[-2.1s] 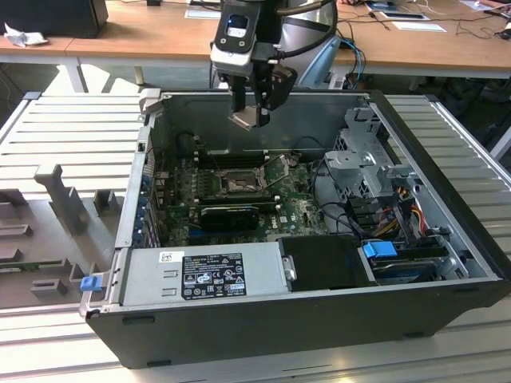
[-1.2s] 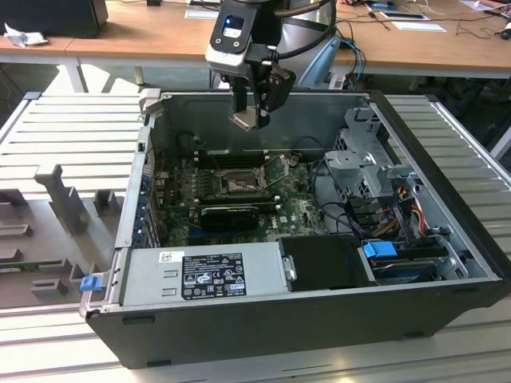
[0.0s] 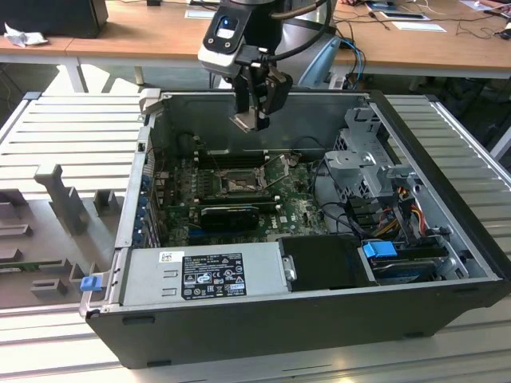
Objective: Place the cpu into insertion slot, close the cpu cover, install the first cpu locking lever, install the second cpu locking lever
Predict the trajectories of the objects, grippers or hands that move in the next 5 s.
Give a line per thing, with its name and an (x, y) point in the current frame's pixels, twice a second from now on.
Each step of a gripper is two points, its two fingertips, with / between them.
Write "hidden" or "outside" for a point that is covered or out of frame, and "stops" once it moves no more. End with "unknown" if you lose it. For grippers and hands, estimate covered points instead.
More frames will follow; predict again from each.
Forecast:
square silver CPU: (249, 120) (250, 120) (251, 121) (252, 122) (252, 123) (253, 128) (253, 131) (253, 132) (253, 134) stops
gripper: (260, 130)/(244, 115) (260, 131)/(246, 116) (260, 132)/(248, 117) (260, 133)/(249, 117) (259, 135)/(251, 118) (258, 140)/(251, 124) (257, 143)/(252, 126) (257, 144)/(252, 127) stops

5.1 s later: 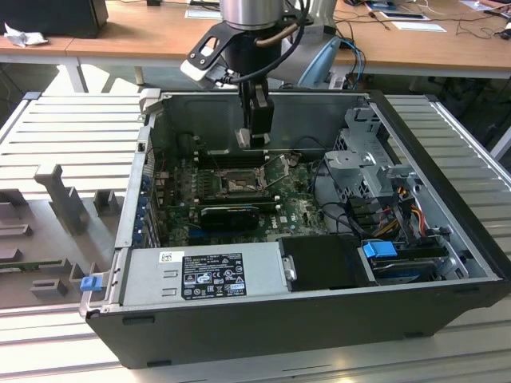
square silver CPU: (252, 137) (252, 139) (252, 141) (252, 144) (252, 147) (252, 151) (252, 153) (252, 155) (251, 159) (250, 163) (249, 167)
gripper: (257, 148)/(251, 131) (257, 150)/(251, 133) (257, 152)/(251, 135) (256, 155)/(251, 138) (256, 157)/(251, 140) (255, 163)/(250, 146) (254, 165)/(251, 148) (254, 166)/(251, 149) (253, 170)/(251, 153) (252, 176)/(250, 159) (251, 181)/(248, 164)

